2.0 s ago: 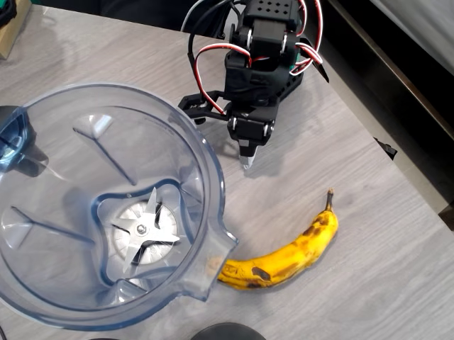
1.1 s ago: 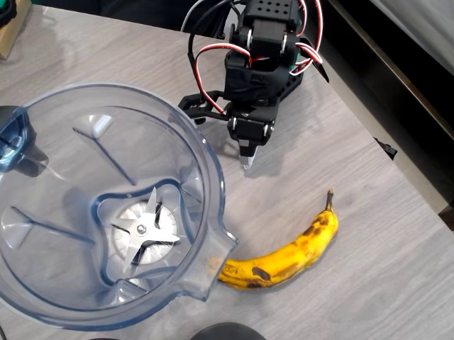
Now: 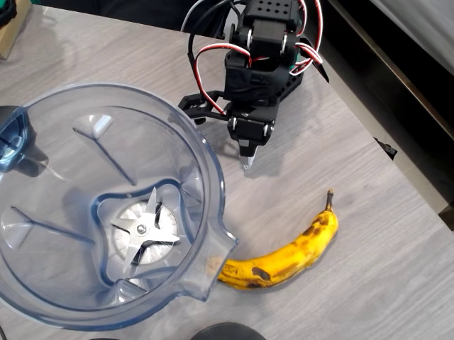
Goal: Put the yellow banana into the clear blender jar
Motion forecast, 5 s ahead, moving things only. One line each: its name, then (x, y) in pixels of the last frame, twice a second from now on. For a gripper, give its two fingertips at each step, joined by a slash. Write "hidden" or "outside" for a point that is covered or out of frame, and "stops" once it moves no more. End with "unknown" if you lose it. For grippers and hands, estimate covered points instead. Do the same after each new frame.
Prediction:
black gripper with white fingertips: (245, 169)/(246, 165) (245, 169)/(246, 165) (248, 170)/(249, 166) (271, 177)/(267, 168) (293, 185)/(286, 170) (319, 215)/(300, 190) (346, 251)/(314, 213) (350, 273)/(312, 231) (361, 274)/(316, 233) (348, 270)/(311, 235) (329, 265)/(302, 237)

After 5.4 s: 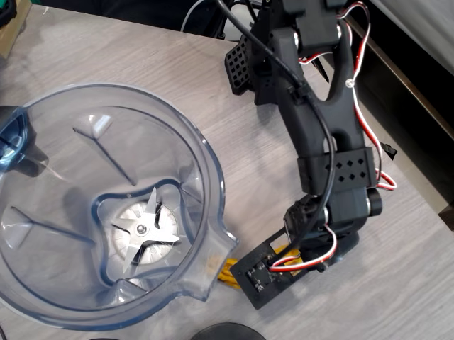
yellow banana with brown spots: (285, 257) (309, 254) (385, 219) (264, 172) (123, 221) (108, 256) stops
black gripper with white fingertips: (314, 261)/(296, 239) (339, 260)/(320, 240) (421, 221)/(394, 213) (255, 193)/(260, 189) (61, 260)/(133, 218) (87, 290)/(138, 244) (121, 254)/(164, 220) (181, 139)/(203, 157) (250, 7)/(244, 87) (251, 110)/(249, 140) (252, 189)/(253, 181)

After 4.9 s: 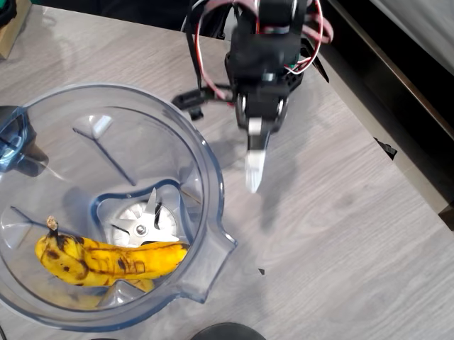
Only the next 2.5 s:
black gripper with white fingertips: (253, 192)/(253, 183) (252, 179)/(253, 173) (252, 171)/(253, 166) stops

